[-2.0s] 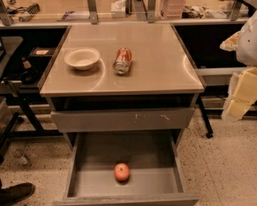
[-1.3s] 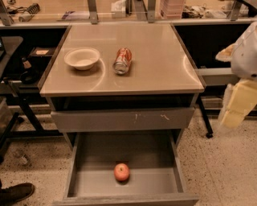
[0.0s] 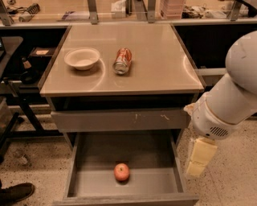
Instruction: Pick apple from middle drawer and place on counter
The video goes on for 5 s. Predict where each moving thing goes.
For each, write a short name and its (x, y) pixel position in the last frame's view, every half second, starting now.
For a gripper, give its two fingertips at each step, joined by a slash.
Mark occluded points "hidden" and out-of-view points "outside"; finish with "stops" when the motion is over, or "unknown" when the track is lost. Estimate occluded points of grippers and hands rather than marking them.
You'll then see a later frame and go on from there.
robot gripper: (190, 177)/(184, 109) (174, 192)/(171, 127) (165, 195)/(164, 134) (155, 194)/(158, 136) (141, 190)/(149, 140) (139, 189)/(147, 142) (134, 192)/(144, 147) (126, 193)/(140, 151) (123, 193)/(138, 154) (121, 192)/(137, 154) (117, 188)/(133, 152)

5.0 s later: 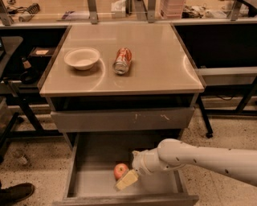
robot gripper: (117, 188)/(133, 152) (115, 187)/(132, 152) (114, 185)/(131, 153) (112, 186)/(130, 154) (110, 185)/(129, 152) (110, 184)/(128, 152) (109, 184)/(128, 153) (110, 180)/(124, 156) (111, 175)/(120, 160) (112, 174)/(119, 160) (112, 173)/(119, 159)

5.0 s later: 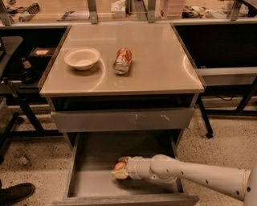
red apple: (122, 170) (122, 167) (124, 162) (127, 156) (132, 151) (136, 146) (138, 137) (147, 123) (151, 122) (160, 115) (164, 100)
robot gripper: (112, 173)/(119, 159) (111, 168)/(120, 155) (113, 163)/(123, 150) (116, 157)/(126, 144) (119, 151)/(130, 139) (123, 146)/(134, 133) (124, 137)/(136, 124) (132, 122)/(145, 109) (136, 121)/(149, 108) (144, 114)/(158, 101) (147, 99)/(163, 85)

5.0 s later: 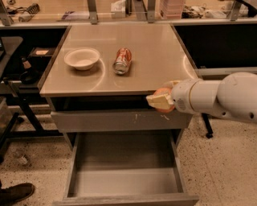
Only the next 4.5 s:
red apple: (164, 100) (163, 96) (161, 89) (161, 78) (162, 68) (162, 62) (163, 59) (163, 63) stops
robot gripper: (147, 99)/(163, 85) (146, 95)/(162, 81) (145, 88)/(160, 75) (146, 77)/(161, 65) (147, 65)/(162, 55) (148, 59)/(162, 50) (149, 56)/(162, 47) (149, 59)/(163, 50) stops

